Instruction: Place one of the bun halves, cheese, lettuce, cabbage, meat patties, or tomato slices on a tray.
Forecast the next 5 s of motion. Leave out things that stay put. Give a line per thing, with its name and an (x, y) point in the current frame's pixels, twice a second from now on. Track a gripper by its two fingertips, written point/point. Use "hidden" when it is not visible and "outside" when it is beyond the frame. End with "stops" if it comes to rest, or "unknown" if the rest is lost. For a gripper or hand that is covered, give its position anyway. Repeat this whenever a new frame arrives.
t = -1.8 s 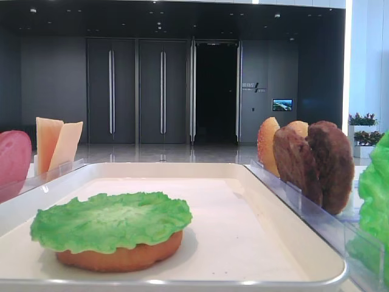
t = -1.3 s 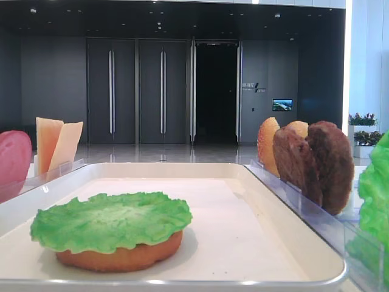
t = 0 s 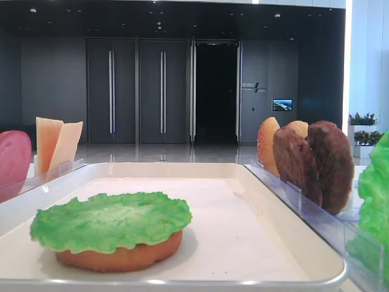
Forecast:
red tomato slice: (9, 167) (9, 167) (9, 167) (9, 167) (9, 167) (9, 167) (9, 167) (9, 167) (9, 168) (9, 164) (9, 111)
black robot gripper: outside outside outside outside (17, 51)/(0, 51) (32, 84)/(0, 84) (42, 120)/(0, 120) (43, 149)/(0, 149) (31, 165)/(0, 164) (14, 160)/(1, 157) (12, 102)/(1, 101)

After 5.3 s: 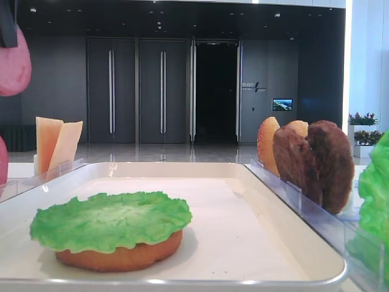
red tomato slice: (8, 58) hidden hidden (108, 2) (105, 46) (107, 121) (106, 167) (101, 183) (97, 192) (99, 194) (104, 196)
black robot gripper: (9, 47)/(0, 48) outside outside outside (106, 48)/(91, 68) (110, 104)/(93, 121) (109, 149)/(92, 163) (104, 167)/(87, 177) (107, 166)/(78, 188) (121, 148)/(70, 187) (115, 122)/(61, 149)

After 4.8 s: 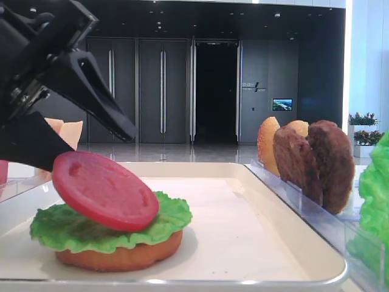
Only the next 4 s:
red tomato slice: (106, 191) (102, 204) (99, 212) stops
black robot gripper: (131, 136)/(74, 168) (89, 101)/(42, 122) (41, 55)/(0, 63) outside outside outside outside outside outside

